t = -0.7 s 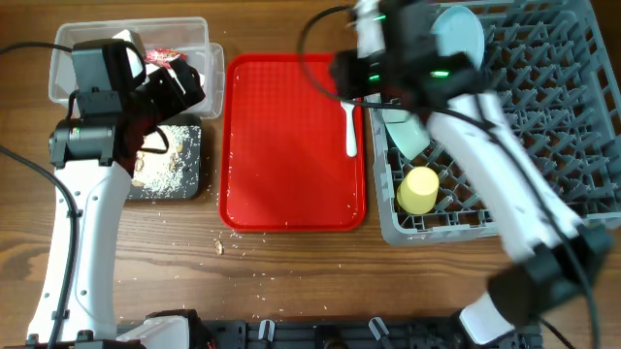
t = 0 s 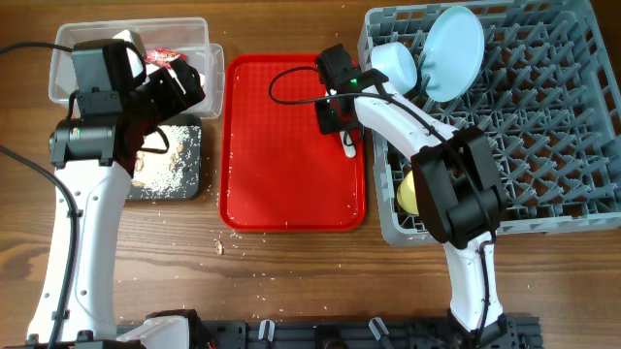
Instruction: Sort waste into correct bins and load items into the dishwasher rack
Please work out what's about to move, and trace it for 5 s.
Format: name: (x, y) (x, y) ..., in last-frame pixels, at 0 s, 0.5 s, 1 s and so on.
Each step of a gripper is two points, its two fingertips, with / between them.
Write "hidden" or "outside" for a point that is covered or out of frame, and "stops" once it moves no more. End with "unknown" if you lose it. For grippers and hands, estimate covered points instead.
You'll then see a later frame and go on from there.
white plastic utensil: (343, 124) (398, 142) (453, 159) (461, 166) stops
robot's left gripper: (152, 97)/(197, 75) (152, 97)/(197, 75) (152, 97)/(197, 75) (152, 97)/(197, 75) (152, 97)/(197, 75) (152, 97)/(197, 75) (152, 97)/(197, 75) (150, 104)/(196, 81) (166, 177)/(213, 175) (168, 185)/(214, 184) (168, 185)/(214, 184)
robot's right gripper: (326, 122)/(344, 119) (326, 133)/(327, 132) (489, 123)/(495, 124) (476, 112)/(524, 120) (497, 120)/(569, 120) (442, 179)/(495, 173) stops

